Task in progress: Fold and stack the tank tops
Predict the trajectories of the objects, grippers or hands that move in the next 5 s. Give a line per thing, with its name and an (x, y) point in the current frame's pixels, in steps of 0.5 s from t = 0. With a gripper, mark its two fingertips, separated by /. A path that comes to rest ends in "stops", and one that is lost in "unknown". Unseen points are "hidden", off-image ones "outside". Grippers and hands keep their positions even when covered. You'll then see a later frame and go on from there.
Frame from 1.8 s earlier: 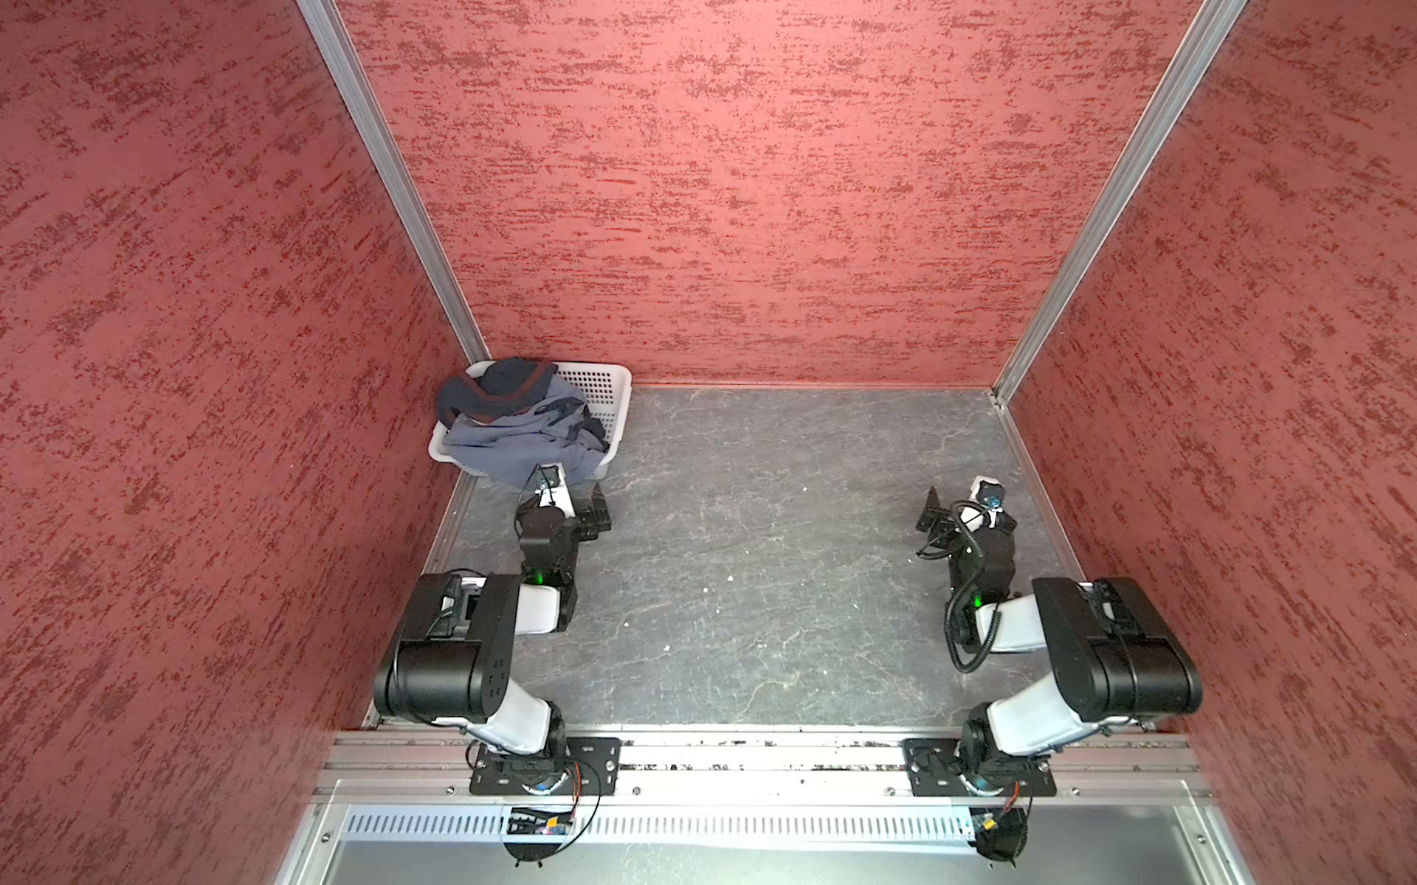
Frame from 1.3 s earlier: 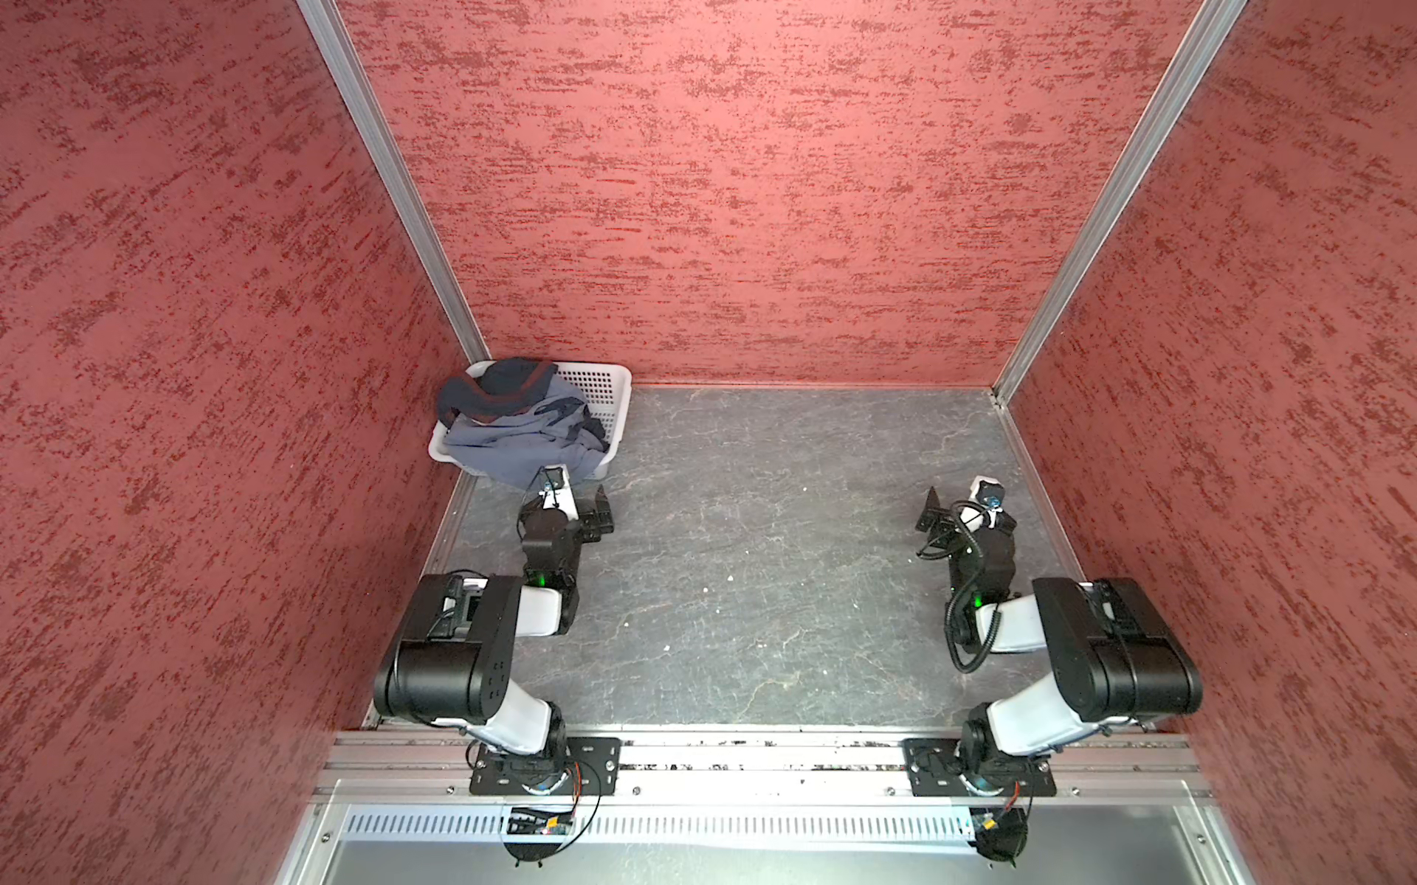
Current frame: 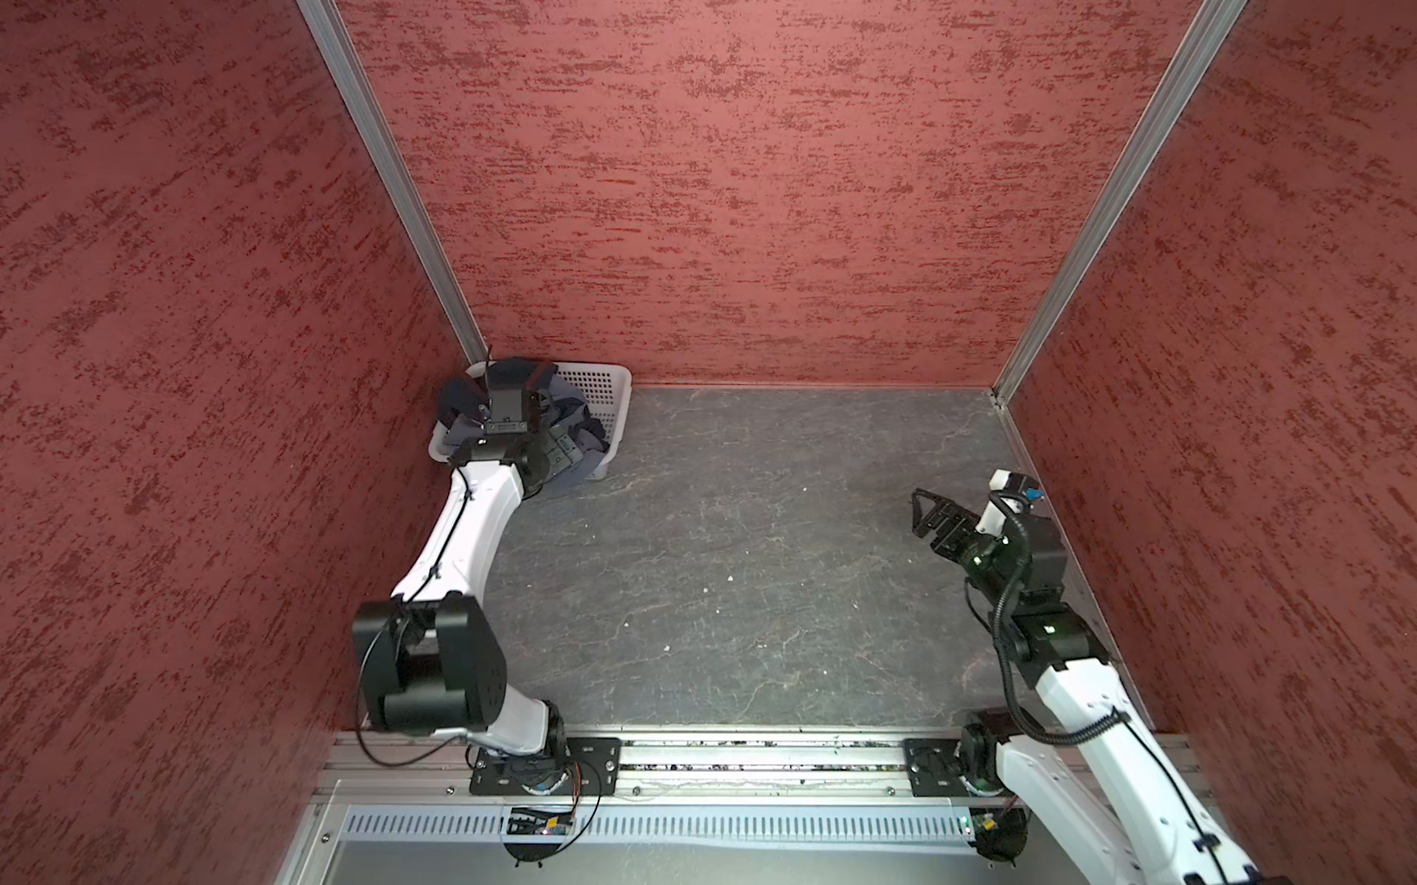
blue-gray printed tank top: (531, 438) (535, 438) (540, 438) (551, 391) (559, 355) (674, 399) (787, 530) (818, 556) (815, 551) (815, 551) (820, 507)
navy tank top with red trim: (496, 392) (496, 392) (496, 392) (518, 407) stops
robot's left gripper: (517, 487)/(563, 454) (521, 465)/(551, 442) (533, 433)/(535, 432) (530, 311)/(530, 311) (543, 212)/(544, 212) (685, 191)/(686, 191) (874, 435)/(874, 435) (802, 481)/(851, 485) (706, 516)/(750, 506) (744, 522)/(764, 517) (756, 491)/(757, 491)
robot's right gripper: (913, 493)/(954, 514) (896, 502)/(933, 523) (897, 504)/(934, 523) (898, 506)/(935, 525) (899, 506)/(936, 525) (905, 504)/(943, 524) (936, 506)/(980, 531) (941, 513)/(986, 541) (920, 535)/(964, 565) (908, 557)/(949, 585) (923, 521)/(923, 521)

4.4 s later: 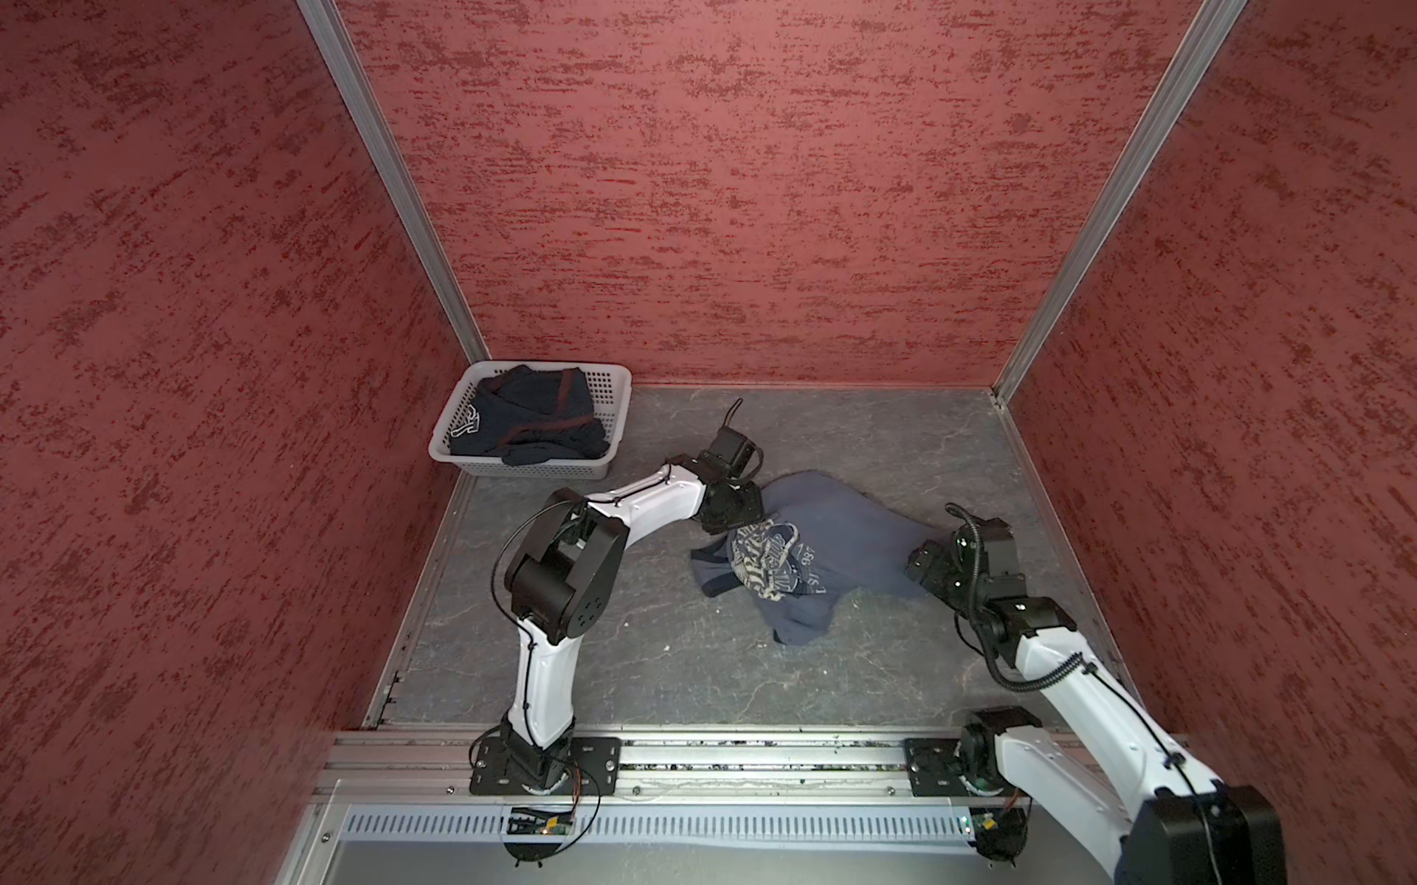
blue-gray printed tank top: (815, 551) (817, 529) (826, 447) (818, 480) (810, 513) (805, 517) (801, 513) (797, 509) (759, 514) (733, 518) (733, 518)
robot's left gripper: (736, 523)/(763, 516) (757, 512)/(758, 512) (717, 363)/(718, 362) (669, 589)/(704, 583) (728, 510)/(757, 506) (770, 523)/(797, 527) (781, 526)/(781, 526) (735, 469)/(735, 469) (624, 530)/(624, 530) (616, 556)/(616, 555) (617, 563)/(617, 563)
robot's right gripper: (912, 556)/(955, 586) (920, 551)/(920, 551) (983, 396)/(983, 396) (909, 590)/(909, 590) (908, 584)/(908, 584) (909, 581)/(910, 582) (910, 580)/(911, 581) (923, 531)/(925, 532) (838, 540)/(874, 549) (834, 551)/(861, 559) (812, 533)/(837, 539)

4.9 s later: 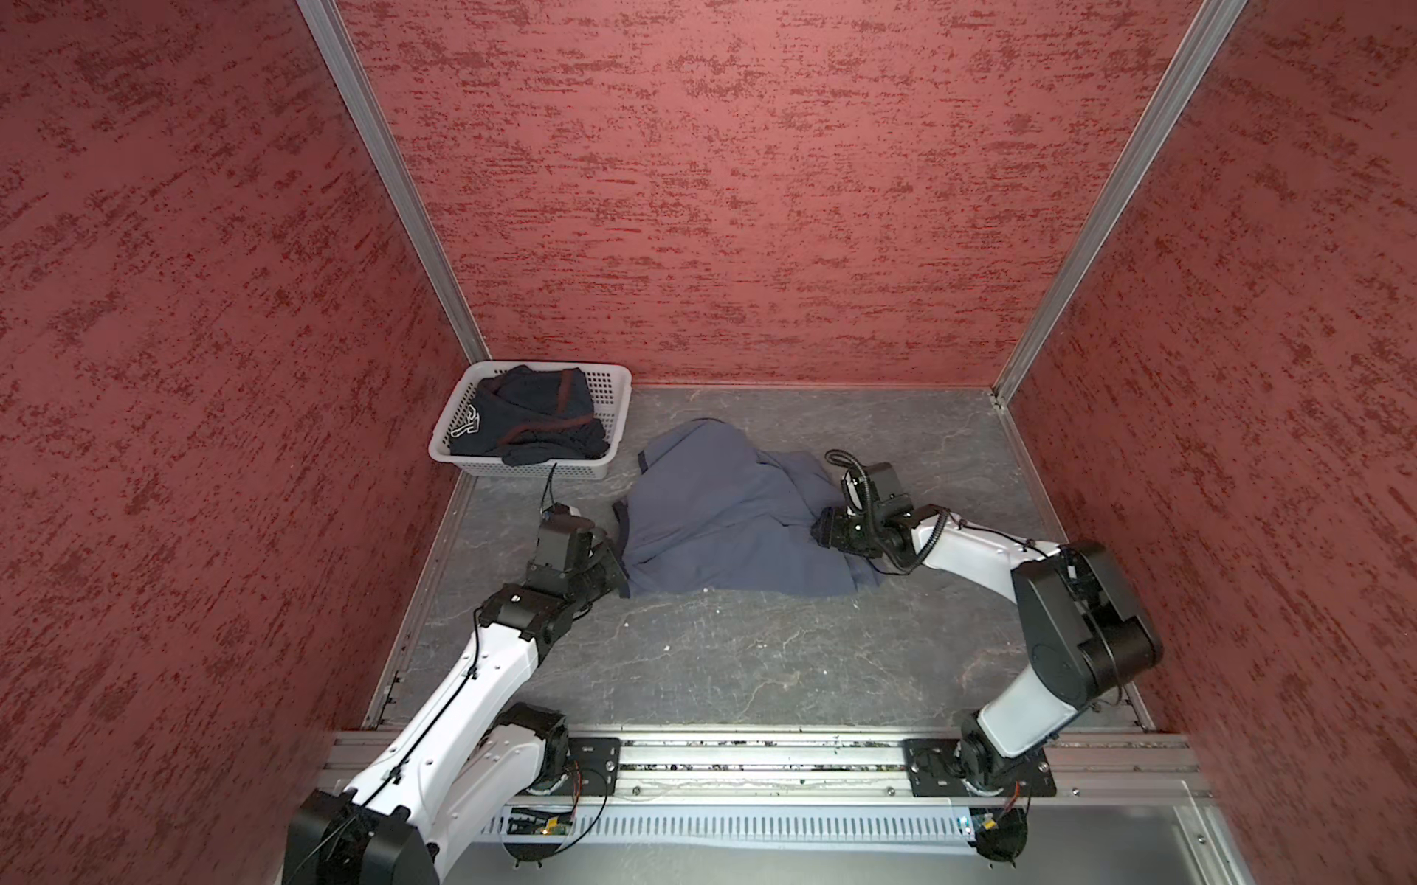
robot's right gripper: (813, 531)/(839, 537) (813, 545)/(818, 546) (817, 565)/(826, 565) (820, 529)/(841, 537) (806, 530)/(823, 538) (796, 502)/(808, 508) (802, 524)/(811, 528) (795, 515)/(804, 519) (820, 538)/(833, 544) (819, 533)/(832, 545) (810, 535)/(821, 547)

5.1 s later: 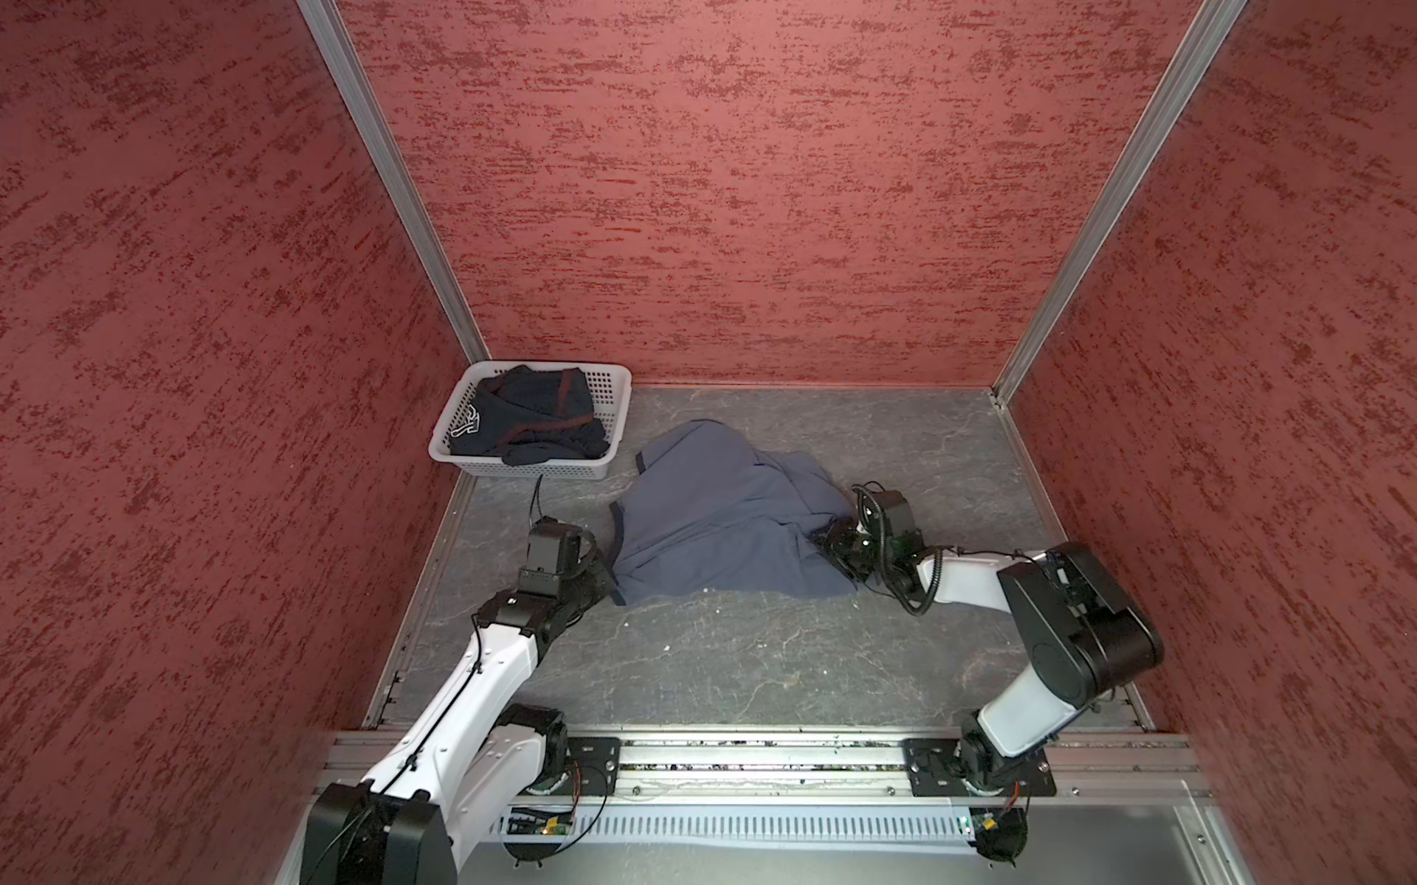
blue-gray printed tank top: (733, 518) (733, 518) (733, 518) (733, 518) (733, 516) (718, 507) (743, 508) (783, 453) (802, 387) (783, 513) (792, 554)
robot's left gripper: (606, 574)/(606, 574) (606, 574)/(606, 574) (605, 574)/(605, 574) (605, 575)/(605, 574) (604, 554)/(604, 554) (524, 459)/(524, 459) (557, 427)/(557, 427) (625, 316)/(625, 316) (655, 339)/(655, 339) (696, 583)/(696, 583) (695, 645)/(698, 645)
robot's right gripper: (810, 535)/(822, 548) (806, 533)/(817, 546) (803, 515)/(809, 522) (805, 525)/(809, 530) (830, 498)/(830, 498) (966, 406)/(966, 406) (970, 387)/(970, 387) (991, 284)/(991, 284) (1006, 322)/(1006, 322) (930, 544)/(930, 544) (942, 600)/(942, 600)

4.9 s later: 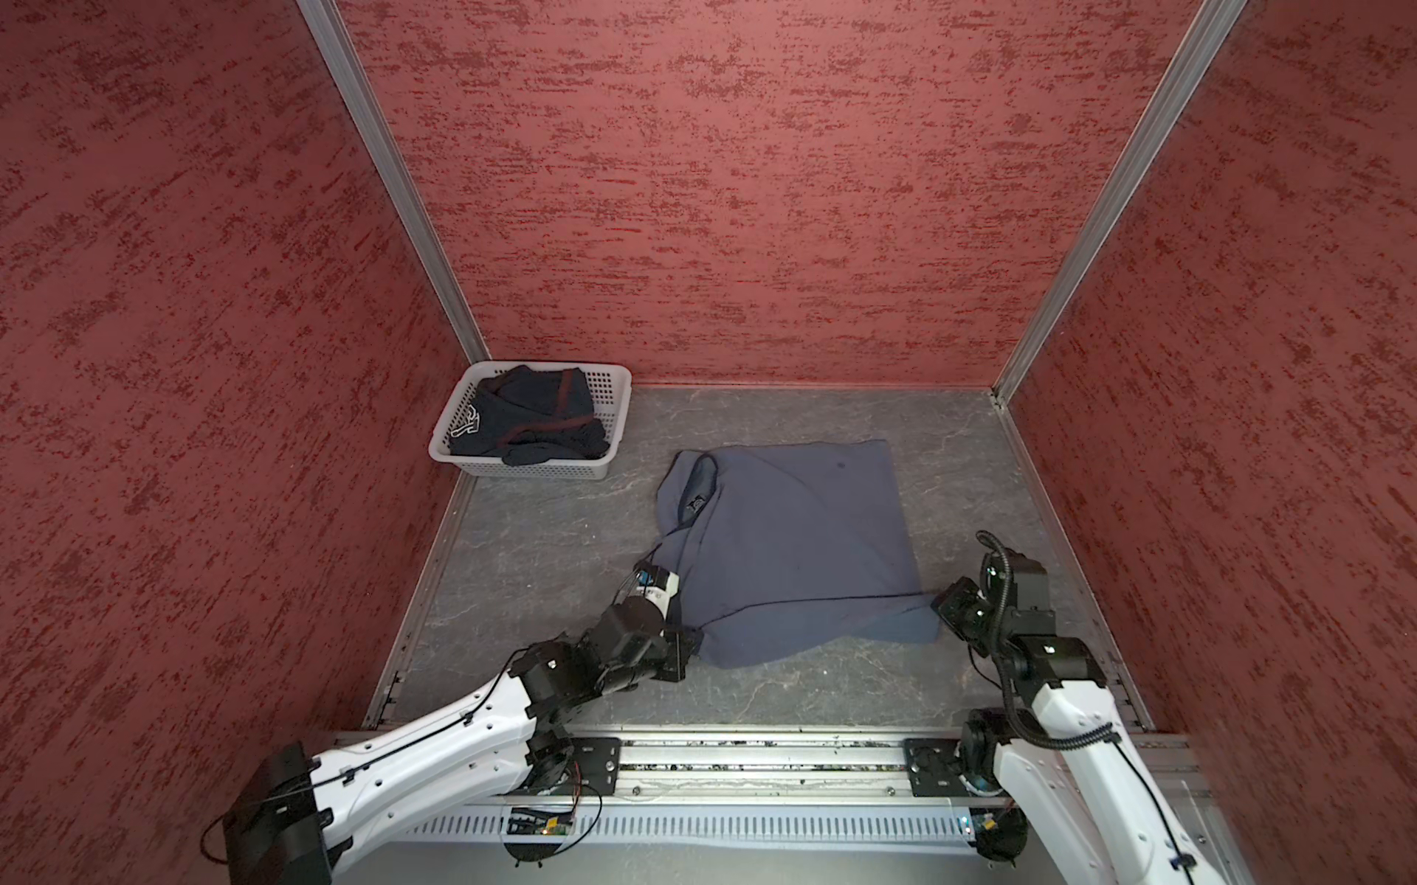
blue-gray printed tank top: (793, 553) (789, 561) (788, 564) (788, 564) (799, 557) (834, 566) (850, 571) (852, 571) (844, 571) (832, 571) (832, 571)
robot's left gripper: (696, 641)/(699, 641) (678, 653)/(679, 653) (637, 631)/(677, 628) (705, 594)/(746, 591) (730, 614)/(771, 613) (709, 567)/(748, 558) (659, 578)/(688, 567) (687, 570)/(688, 570) (630, 602)/(633, 601) (602, 583)/(634, 565) (666, 480)/(698, 473)
robot's right gripper: (940, 598)/(940, 598) (948, 633)/(950, 636) (954, 596)/(978, 631) (869, 569)/(900, 590) (854, 557)/(886, 575) (931, 550)/(960, 580) stops

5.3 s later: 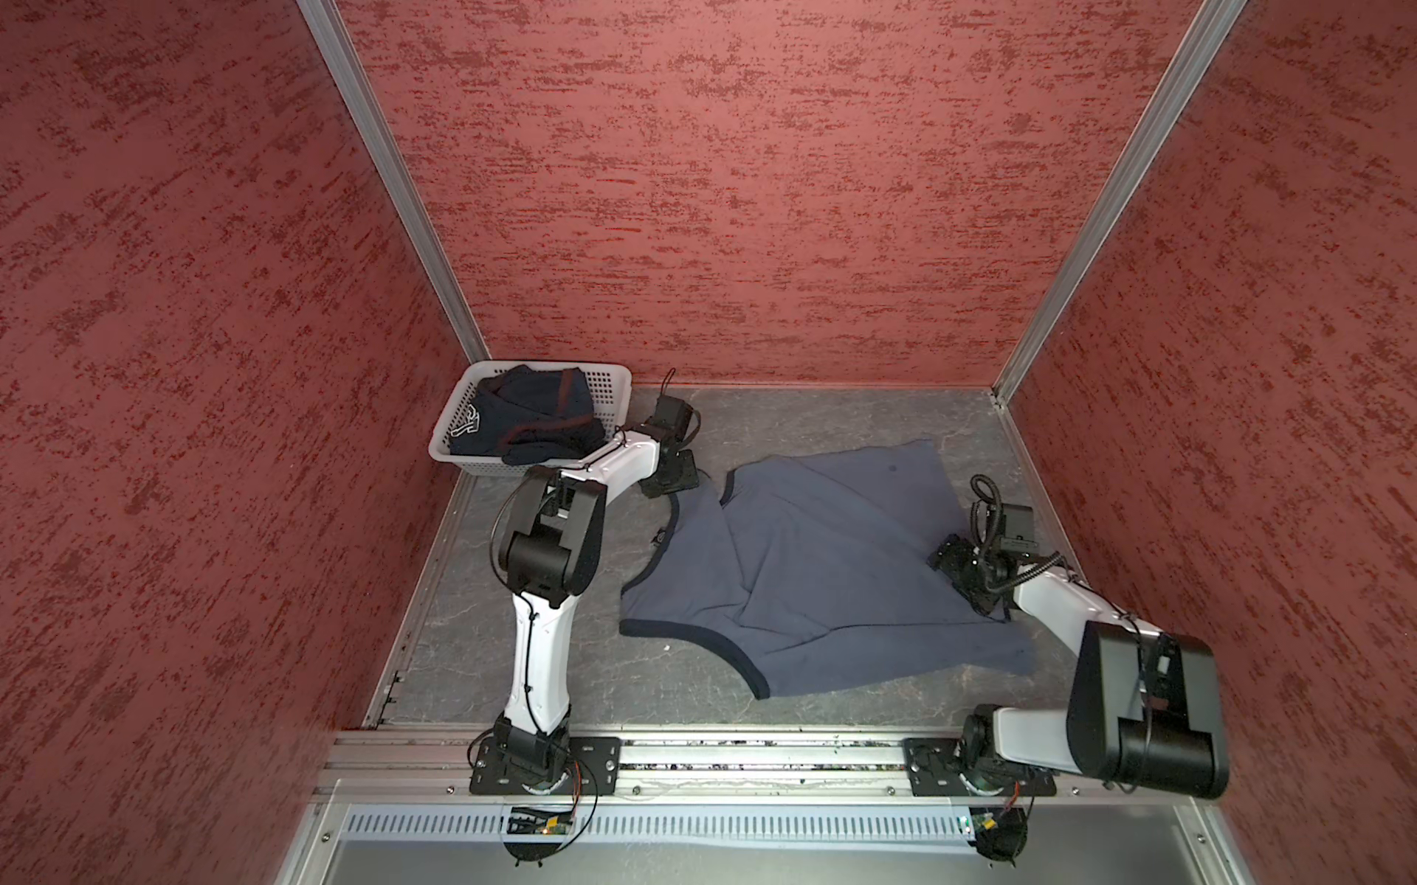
blue-gray printed tank top: (832, 571) (827, 571) (817, 571) (817, 571) (810, 567) (807, 560) stops
robot's left gripper: (666, 488)/(689, 482) (656, 491)/(656, 491) (596, 510)/(616, 500) (706, 466)/(731, 462) (741, 471)/(763, 467) (731, 466)/(755, 459) (736, 439)/(772, 432) (699, 537)/(747, 529) (643, 602)/(689, 585) (628, 598)/(670, 575) (621, 595)/(664, 572)
robot's right gripper: (930, 559)/(961, 587) (931, 559)/(962, 587) (931, 558)/(963, 587) (897, 475)/(927, 497) (874, 436)/(900, 453) (904, 424)/(928, 443) (917, 422)/(944, 441) (919, 510)/(952, 535) (877, 582)/(909, 606) (833, 615)/(867, 635) (849, 639)/(886, 662)

